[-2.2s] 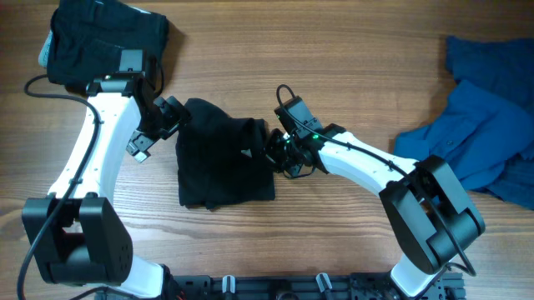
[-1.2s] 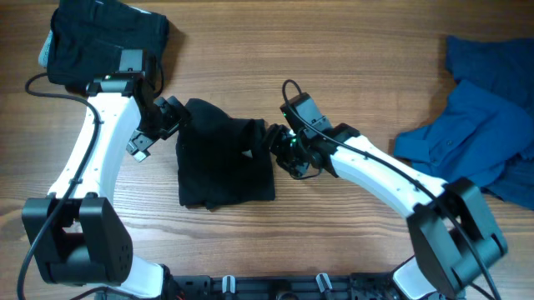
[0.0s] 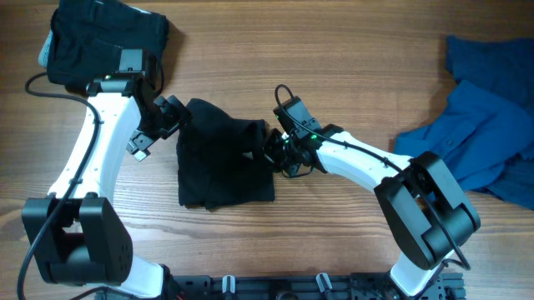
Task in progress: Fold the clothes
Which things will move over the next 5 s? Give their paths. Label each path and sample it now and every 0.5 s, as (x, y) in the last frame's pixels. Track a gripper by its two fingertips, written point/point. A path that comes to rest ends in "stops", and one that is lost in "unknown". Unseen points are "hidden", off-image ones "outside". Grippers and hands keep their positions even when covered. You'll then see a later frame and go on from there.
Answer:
robot's right gripper: (259, 162)/(259, 162) (270, 162)/(270, 163) (262, 150)/(280, 162) (251, 151)/(267, 164) (244, 151)/(257, 163) (248, 160)/(254, 166) (254, 166)/(254, 166) (262, 164)/(263, 164) (271, 162)/(271, 162) (250, 149)/(272, 163) (237, 162)/(256, 176)

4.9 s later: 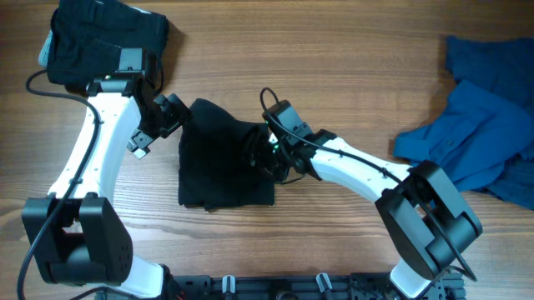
folded black garment with white logo: (224, 157) (224, 157) (224, 157) (224, 157) (224, 157) (224, 157) (230, 156) (237, 155) (244, 154) (245, 155) (251, 157)
robot's left gripper: (148, 147)/(182, 122) (148, 147)/(182, 122) (148, 148)/(182, 123) (148, 148)/(182, 123) (148, 148)/(182, 123) (147, 147)/(181, 122) (145, 152)/(178, 126) (164, 160)/(198, 137) (179, 157)/(213, 138) (168, 165)/(200, 145) (144, 166)/(177, 142)
robot's right gripper: (236, 159)/(255, 172) (236, 168)/(251, 178) (247, 179)/(247, 179) (248, 177)/(249, 177) (270, 175)/(270, 175) (228, 150)/(230, 150) (211, 165)/(214, 166) (253, 157)/(254, 158) (256, 156)/(258, 157) (260, 158)/(260, 158) (278, 154)/(279, 155)

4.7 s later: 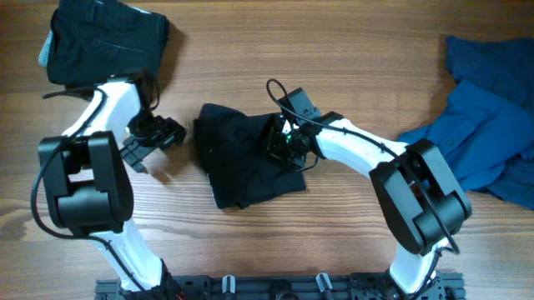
folded black garment with white logo: (247, 156) (255, 157) (257, 158) (258, 158) (258, 158) (258, 158) (258, 158) (263, 155) (272, 150) (275, 149) (278, 147)
robot's left gripper: (147, 171)/(179, 148) (163, 162)/(195, 139) (248, 163)/(248, 163) (250, 188)/(250, 188) (243, 189)/(243, 189) (244, 188)/(244, 188) (244, 187)/(244, 187) (244, 187)/(244, 187) (242, 188)/(246, 186) (223, 164)/(248, 156) (220, 124)/(254, 114)
robot's right gripper: (267, 158)/(267, 159) (266, 131)/(272, 132) (284, 98)/(296, 104) (269, 101)/(277, 105) (237, 123)/(245, 127) (235, 126)/(239, 130) (224, 141)/(232, 147) (235, 142)/(242, 148) (268, 128)/(274, 133) (296, 117)/(316, 128) (310, 133)/(344, 148)

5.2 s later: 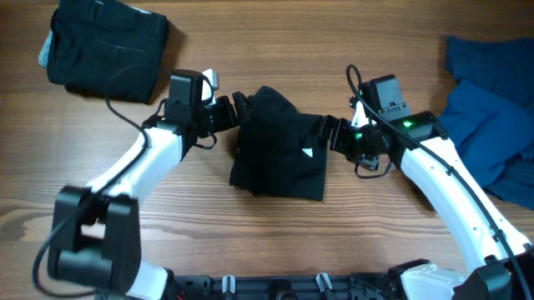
folded black garment with white logo: (279, 147) (281, 148) (290, 151) (272, 142) (256, 137) (241, 133) (225, 128) (237, 112) (244, 97) (196, 66) (147, 35)
robot's left gripper: (223, 116)/(254, 106) (238, 128)/(265, 118) (258, 147)/(276, 140) (250, 141)/(251, 141) (185, 138)/(189, 131) (179, 157)/(190, 134) (195, 150)/(212, 121) (212, 124)/(213, 124) (218, 106)/(218, 105) (175, 31)/(176, 31) (119, 29)/(120, 28)
robot's right gripper: (312, 140)/(346, 154) (312, 147)/(347, 160) (311, 148)/(345, 161) (310, 149)/(345, 162) (310, 148)/(344, 160) (310, 147)/(344, 159) (308, 147)/(342, 158) (307, 147)/(342, 158) (308, 148)/(342, 159) (309, 153)/(344, 164) (309, 153)/(344, 164)

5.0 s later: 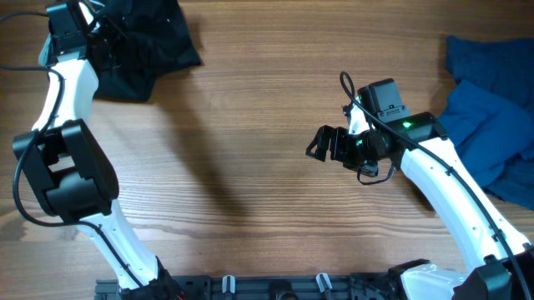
folded black garment with white logo: (147, 35) (138, 17) (132, 17) (117, 30) (104, 37) (103, 42) (104, 43) (105, 43) (110, 44) stops
robot's left gripper: (119, 29)/(120, 28) outside outside (78, 23)/(78, 22) (67, 43)/(68, 42) (59, 66)/(72, 52) (33, 58)/(61, 26) (32, 10)/outside (97, 28)/(124, 4) (91, 10)/outside (71, 7)/outside

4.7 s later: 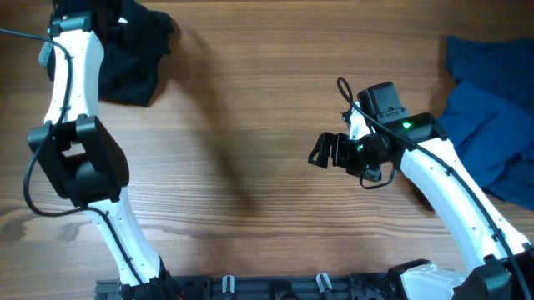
robot's left gripper: outside (61, 26)/(94, 3) (64, 51)/(93, 28) (68, 5)/outside (77, 0)/outside (103, 34)/(134, 14) (83, 1)/outside (100, 34)/(134, 14) (128, 71)/(159, 53) (113, 33)/(147, 12) outside

